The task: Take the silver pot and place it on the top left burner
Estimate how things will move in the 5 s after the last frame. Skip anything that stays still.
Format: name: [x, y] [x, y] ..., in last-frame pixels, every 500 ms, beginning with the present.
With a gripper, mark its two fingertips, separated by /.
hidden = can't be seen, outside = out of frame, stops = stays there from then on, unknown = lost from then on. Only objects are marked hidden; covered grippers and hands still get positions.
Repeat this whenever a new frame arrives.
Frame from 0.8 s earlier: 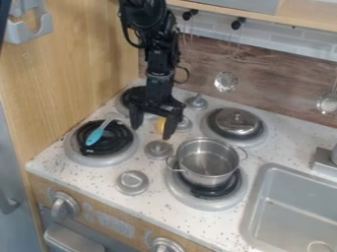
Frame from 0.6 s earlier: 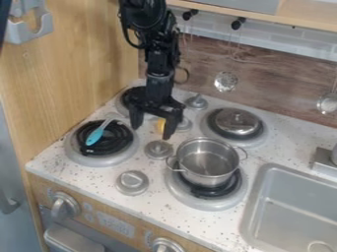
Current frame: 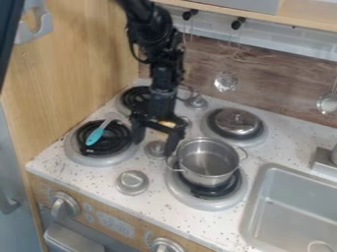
silver pot: [207, 162] [207, 162] [207, 162] [207, 162] [202, 154] [186, 134] [170, 114] [142, 107] [137, 101] [138, 97] [139, 98]
black robot gripper: [137, 143]/[168, 156] [179, 145]/[207, 163] [209, 155]/[234, 176] [219, 174]/[240, 192] [216, 168]/[227, 178] [200, 144]/[209, 153] [184, 121]/[190, 129] [158, 114]/[163, 121] [153, 111]/[158, 118] [153, 109]/[158, 117] [140, 102]/[157, 115]

